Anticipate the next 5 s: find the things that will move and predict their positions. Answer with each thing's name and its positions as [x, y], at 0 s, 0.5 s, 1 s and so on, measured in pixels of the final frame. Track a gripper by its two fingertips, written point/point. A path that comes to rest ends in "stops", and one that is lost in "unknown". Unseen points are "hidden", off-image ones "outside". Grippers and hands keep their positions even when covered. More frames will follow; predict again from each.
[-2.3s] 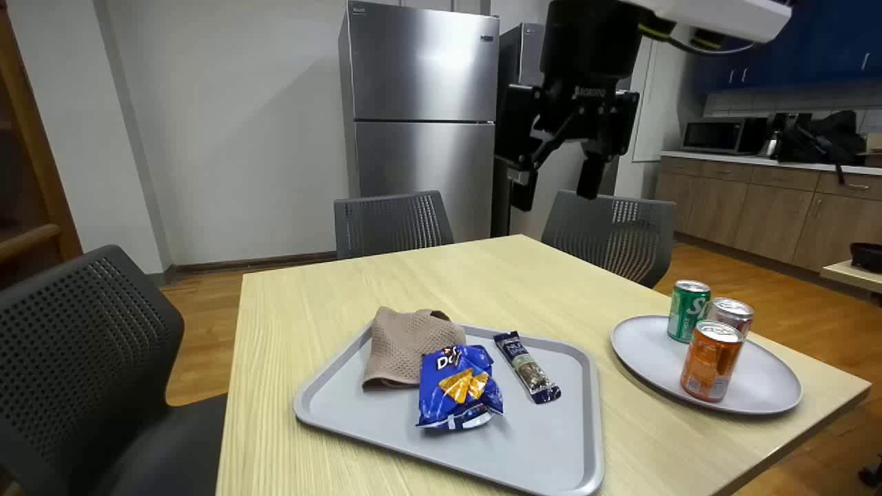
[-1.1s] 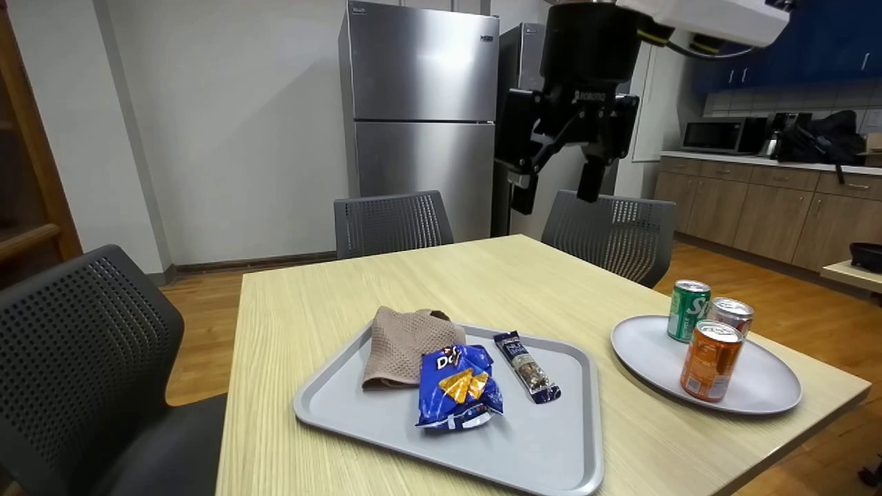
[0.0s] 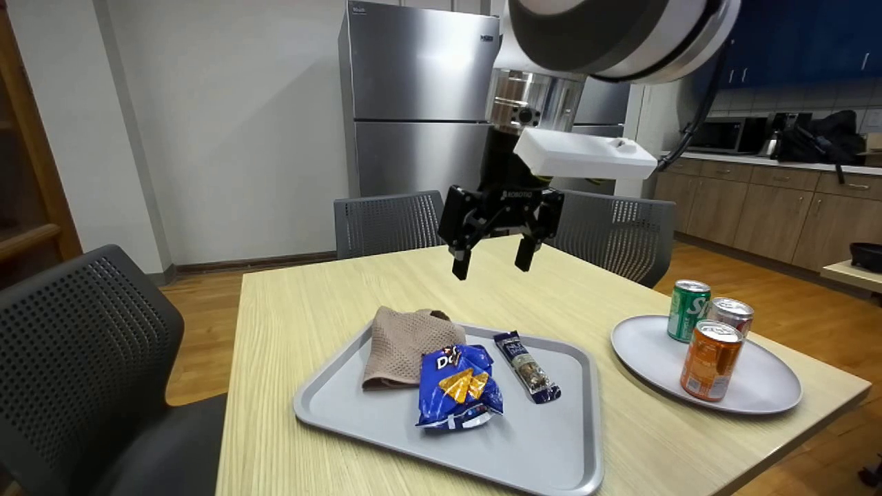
blue Doritos bag: [459, 387] [459, 387] [459, 387] [459, 387] [459, 387] [459, 387] [459, 387] [459, 387] [450, 391] [447, 391] [441, 394]
gripper: [517, 267]/[462, 276] [495, 286]/[441, 295] [484, 317]/[429, 325] [470, 334]/[414, 338] [469, 351]/[412, 355] [470, 359]/[412, 363] [476, 361]/[419, 365] [478, 361]/[422, 366] [462, 370]/[434, 373] [447, 374]/[446, 374] [442, 364]/[442, 365]

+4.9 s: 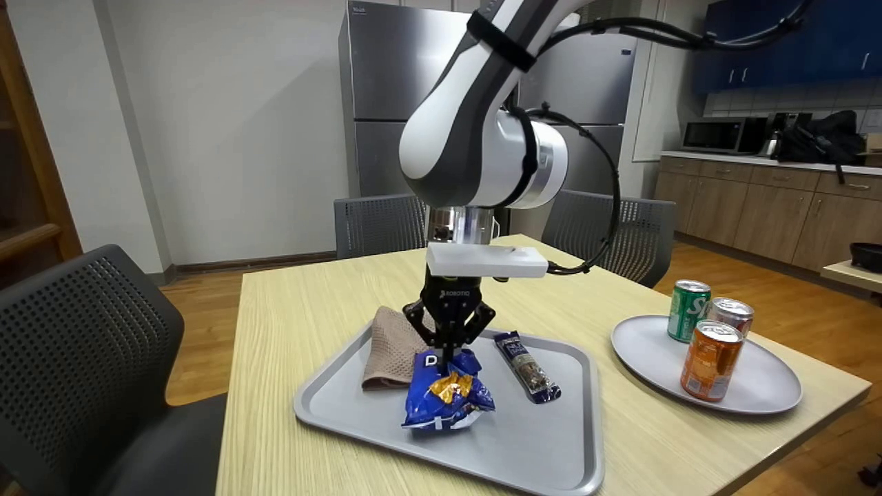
blue Doritos bag: [448, 390] [421, 406] [394, 422] [384, 449] [386, 483] [387, 492] stops
gripper: [445, 372]/[445, 372] [425, 350]/[425, 351] [390, 382]/[390, 382] [374, 425]/[374, 426] [380, 472]/[379, 473] [387, 490]/[387, 490] [390, 477]/[367, 493] [399, 400]/[340, 429] [433, 340]/[382, 366] [441, 317]/[395, 340] [442, 319]/[396, 342]

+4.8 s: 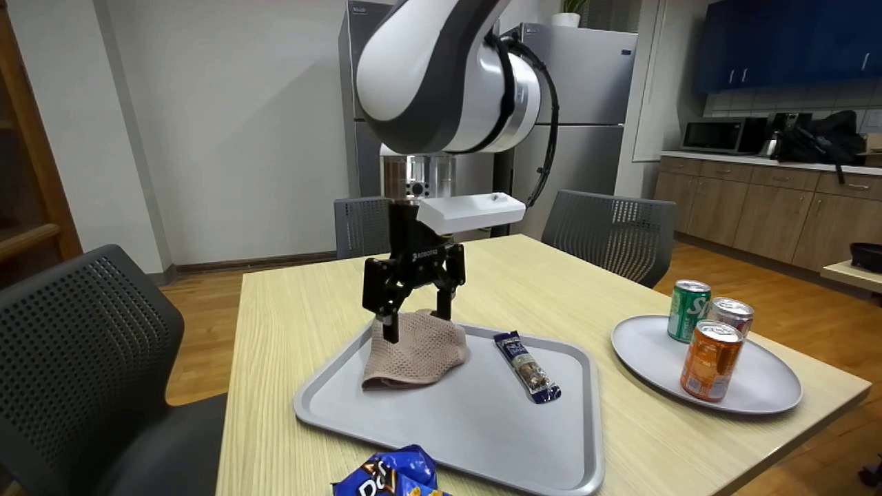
brown cloth: [413, 349] [413, 349] [413, 349] [413, 349] [413, 349] [413, 349] [413, 350] [413, 351] [409, 354] [393, 352] [395, 332]
gripper: [440, 318]/[395, 340] [437, 321]/[390, 344] [430, 328]/[384, 353] [427, 331]/[382, 355] [432, 331]/[390, 354] [435, 332]/[393, 355] [432, 341]/[393, 364] [420, 357]/[405, 366] [410, 361]/[406, 364] [392, 348]/[387, 351] [397, 318]/[392, 320]

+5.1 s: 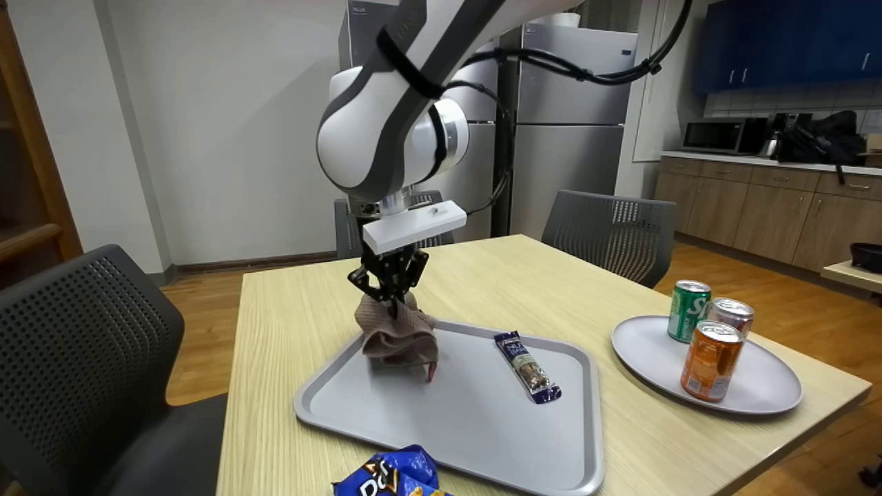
brown cloth: [395, 329] [423, 311] [447, 296] [473, 284] [507, 277] [528, 287] [529, 306] stops
gripper: [400, 313]/[395, 315] [436, 279]/[431, 281] [457, 266]/[453, 268] [482, 252]/[478, 254] [525, 250]/[521, 251] [544, 266]/[540, 268] [535, 278]/[519, 285] [518, 260]/[487, 273] [503, 269]/[468, 278] stops

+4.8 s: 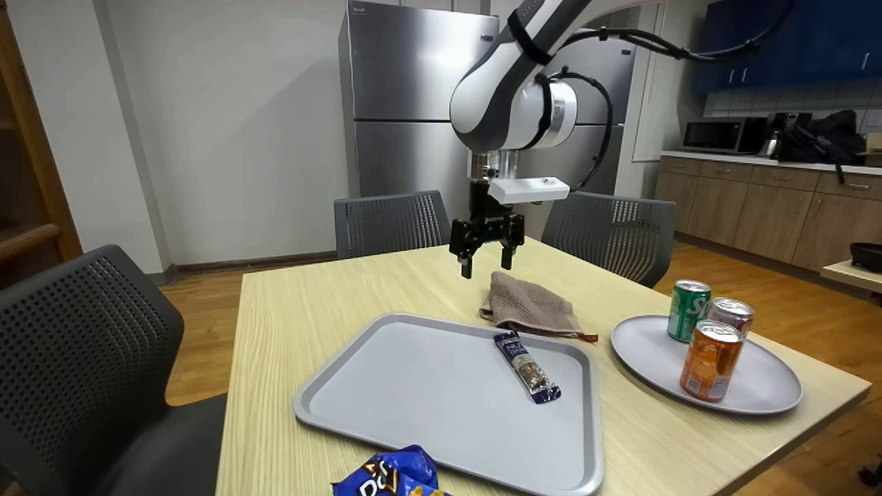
gripper: [504, 269]/[469, 278] [504, 269]/[469, 278] [506, 269]/[471, 279] [514, 272]/[477, 281] [524, 291]/[485, 300] [536, 312]/[494, 321] [540, 331]/[497, 341] [541, 344]/[498, 357] [546, 351]/[504, 364] [539, 350]/[497, 364] [527, 358]/[501, 367]

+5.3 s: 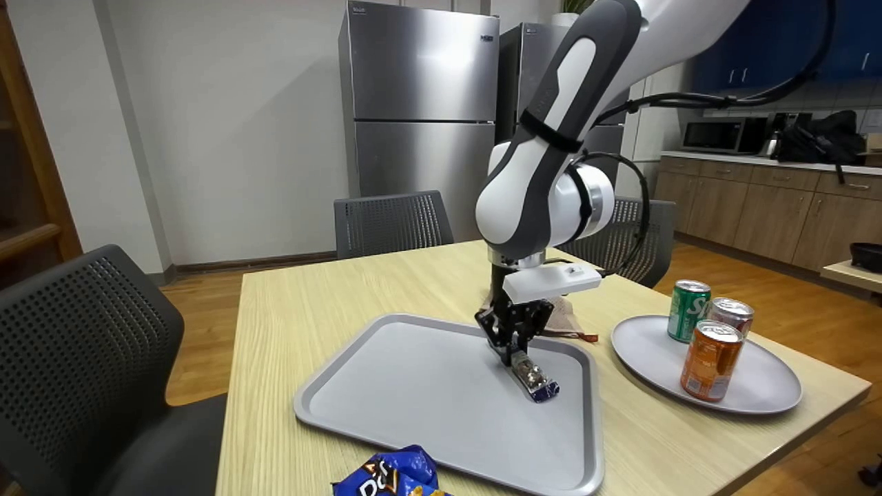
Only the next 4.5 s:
wrapped snack bar: [524, 366] [525, 357] [529, 317] [559, 291] [583, 288] [590, 296] [587, 305] [586, 310] [584, 314] [583, 318]
gripper: [521, 358]/[508, 363] [521, 347]/[509, 351] [526, 310]/[513, 313] [556, 283]/[543, 285] [585, 282]/[572, 283] [596, 292]/[582, 292] [598, 301]/[584, 299] [594, 307]/[579, 304] [590, 296]/[552, 289] [593, 278]/[549, 272]

